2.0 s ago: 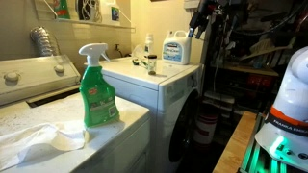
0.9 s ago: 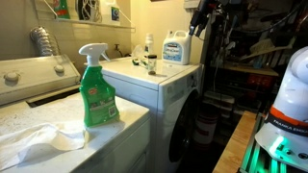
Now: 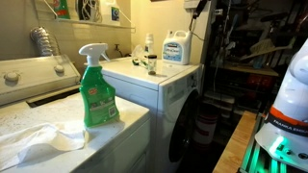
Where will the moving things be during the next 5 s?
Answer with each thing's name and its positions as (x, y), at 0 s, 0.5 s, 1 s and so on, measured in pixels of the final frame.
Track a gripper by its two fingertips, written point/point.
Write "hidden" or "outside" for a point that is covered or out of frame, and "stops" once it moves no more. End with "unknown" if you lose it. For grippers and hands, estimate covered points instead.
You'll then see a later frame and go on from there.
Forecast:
gripper: (197, 17)/(194, 19) (194, 16)/(191, 18) (191, 19)/(187, 21) (178, 26)/(175, 27) (174, 28)/(170, 29) (172, 31)/(169, 33) (171, 32)/(169, 34) (171, 32)/(169, 34) (171, 31)/(169, 33) (173, 23)/(171, 26) (174, 12)/(171, 14)

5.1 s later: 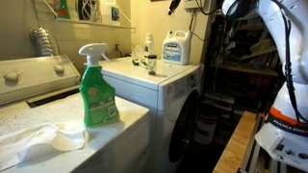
gripper: (172, 12)/(170, 15) (163, 26)/(161, 26) (161, 38)/(160, 39) (162, 34)/(161, 36) (165, 30)/(162, 32) (161, 32)/(158, 34) (149, 43)/(145, 44) (150, 47)/(144, 48) (152, 54)/(146, 55) (155, 59)/(149, 61) (159, 54)/(150, 56)

